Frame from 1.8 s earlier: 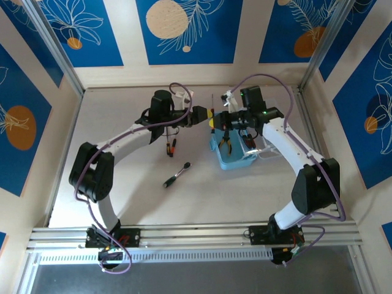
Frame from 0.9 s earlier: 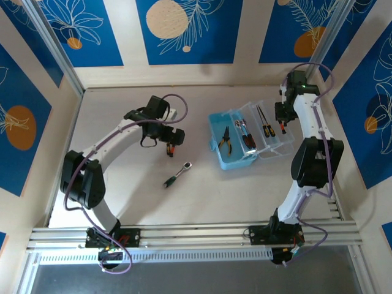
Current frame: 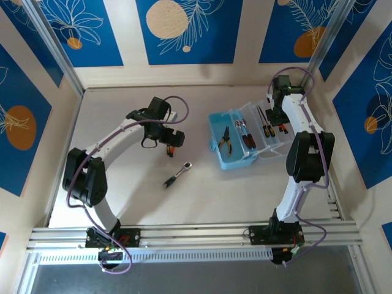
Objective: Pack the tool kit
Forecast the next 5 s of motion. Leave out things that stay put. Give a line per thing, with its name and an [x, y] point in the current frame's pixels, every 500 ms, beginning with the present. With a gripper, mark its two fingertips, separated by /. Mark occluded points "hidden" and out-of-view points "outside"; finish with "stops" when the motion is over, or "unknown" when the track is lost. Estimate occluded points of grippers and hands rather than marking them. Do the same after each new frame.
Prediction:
ratchet wrench with green and black handle: [177, 175] [177, 175] [177, 175] [177, 175] [177, 175] [179, 161] [187, 143] [196, 130] [198, 129] [238, 121] [248, 127]
robot's left gripper: [160, 136]/[179, 142] [162, 140]/[181, 147] [176, 159]/[191, 168] [182, 163]/[189, 167] [184, 163]/[188, 165] [183, 148]/[186, 149] [191, 120]/[194, 119] [196, 112]/[198, 111] [196, 112]/[198, 111] [160, 118]/[178, 116] [158, 127]/[176, 125]
robot's right gripper: [278, 124]/[282, 123] [267, 122]/[289, 116] [254, 122]/[276, 116] [253, 123]/[276, 117] [253, 124]/[275, 118] [250, 123]/[272, 118] [212, 135]/[229, 130] [196, 133]/[206, 130] [193, 131]/[194, 131] [236, 123]/[237, 122] [248, 125]/[249, 124]

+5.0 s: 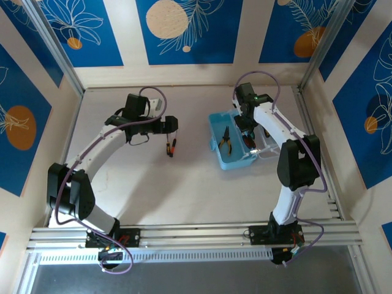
file with yellow and black handle: [168, 140] [168, 140] [168, 140] [168, 140] [168, 140] [168, 138] [168, 138] [168, 138] [169, 137] [174, 133] [199, 113]
robot's left gripper: [158, 127]/[176, 125] [158, 127]/[176, 126] [157, 129]/[175, 128] [150, 142]/[167, 143] [155, 148]/[168, 149] [161, 147]/[168, 147] [162, 146]/[168, 147] [163, 143]/[170, 143] [165, 148]/[170, 148] [169, 144]/[169, 144] [199, 127]/[199, 127]
robot's right gripper: [248, 125]/[249, 125] [249, 124]/[254, 121] [242, 124]/[255, 117] [225, 123]/[246, 114] [225, 126]/[245, 119] [225, 127]/[246, 119] [226, 126]/[246, 119] [226, 128]/[246, 121] [226, 128]/[246, 121] [223, 127]/[243, 122] [199, 111]/[215, 112]

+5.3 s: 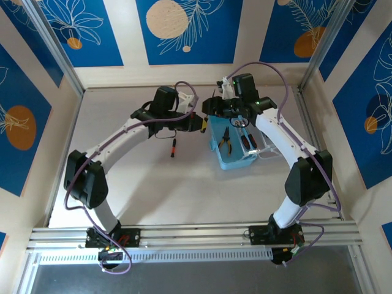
file with yellow and black handle: [208, 112] [214, 113] [247, 117] [265, 121] [261, 123] stops
red and black screwdriver: [174, 145] [174, 145] [174, 145] [174, 145] [174, 145] [174, 145] [174, 145] [179, 138] [193, 123] [205, 113] [211, 111]
robot's left gripper: [205, 126]/[205, 126] [199, 130]/[209, 131] [167, 128]/[185, 130] [164, 137]/[183, 139] [165, 138]/[183, 140] [166, 140]/[182, 142] [170, 146]/[181, 148] [172, 148]/[173, 148] [188, 133]/[188, 133] [209, 118]/[209, 118] [211, 116]/[211, 116]
robot's right gripper: [202, 109]/[210, 110] [212, 111]/[213, 111] [265, 110]/[265, 110] [262, 117]/[262, 117] [259, 120]/[259, 120] [258, 120]/[266, 118] [247, 116]/[269, 111] [244, 117]/[266, 113] [234, 113]/[253, 113] [208, 107]/[221, 109] [208, 106]/[209, 106]

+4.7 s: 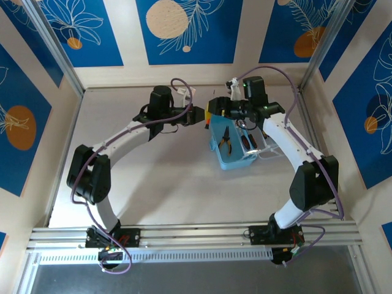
red and black screwdriver: [209, 111] [212, 110] [264, 107] [277, 118] [276, 120] [273, 121] stops
robot's left gripper: [210, 117]/[210, 117] [208, 118]/[212, 116] [170, 128]/[189, 131] [167, 133]/[186, 136] [167, 135]/[186, 138] [167, 135]/[186, 138] [167, 135]/[186, 138] [170, 135]/[189, 138] [172, 133]/[190, 137] [173, 134]/[191, 138] [176, 137]/[194, 139]
robot's right gripper: [207, 108]/[215, 110] [211, 105]/[211, 106] [276, 101]/[278, 101] [275, 113]/[276, 113] [274, 113]/[275, 113] [269, 116]/[274, 114] [268, 113]/[291, 113] [289, 142]/[301, 161] [292, 152]/[296, 166] [288, 154]/[292, 164] [287, 154]/[289, 158]

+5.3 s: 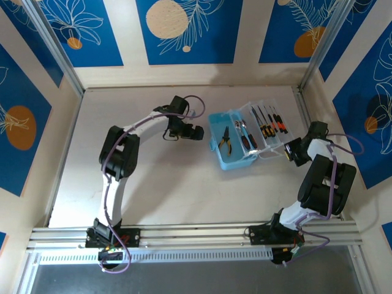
red and black screwdriver: [281, 122] [277, 121] [267, 121] [256, 122] hidden hidden [238, 127] [233, 129] [226, 130] stops
ratchet wrench with green and black handle: [249, 135] [246, 134] [239, 134] [227, 135] hidden hidden hidden hidden hidden hidden hidden
file with yellow and black handle: [260, 124] [256, 123] [245, 122] [235, 123] hidden hidden hidden hidden hidden hidden hidden
red and black screwdriver: [272, 121] [268, 120] [257, 120] [246, 121] hidden hidden [232, 128] [227, 129] [221, 132] stops
blue toolbox with clear lid: [250, 134] [247, 133] [243, 132] [239, 131] [234, 134] [231, 136] [232, 137] [227, 138] [220, 139] stops
robot's left gripper: [183, 136]/[200, 138] [187, 136]/[204, 138] [187, 136]/[205, 138] [187, 136]/[205, 137] [187, 136]/[205, 137] [186, 136]/[203, 139] [175, 145]/[191, 153] [186, 145]/[199, 158] [191, 148]/[204, 161] [187, 143]/[202, 156] [183, 144]/[199, 156]
robot's right gripper: [287, 155]/[288, 155] [287, 152]/[287, 152] [286, 145]/[286, 145] [267, 143]/[268, 143] [235, 156]/[235, 156] [231, 140]/[243, 143] [231, 120]/[248, 122] [222, 124]/[239, 122] [214, 128]/[230, 125] stops

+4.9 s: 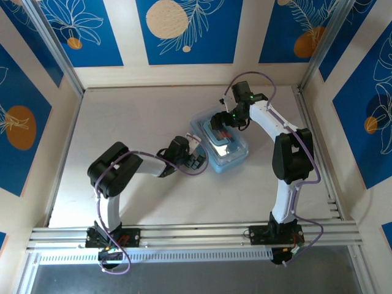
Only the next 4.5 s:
robot's left gripper: [185, 144]/[201, 156] [180, 143]/[196, 156] [179, 139]/[195, 152] [176, 134]/[193, 146] [178, 131]/[195, 143] [179, 131]/[196, 143] [179, 135]/[196, 147] [179, 138]/[195, 149] [148, 121]/[169, 126] [108, 144]/[131, 142]
robot's right gripper: [214, 128]/[230, 125] [214, 128]/[230, 125] [214, 128]/[229, 125] [214, 128]/[229, 126] [214, 128]/[229, 126] [214, 128]/[229, 126] [214, 129]/[229, 126] [214, 128]/[229, 126] [244, 118]/[262, 120] [252, 137]/[273, 137]

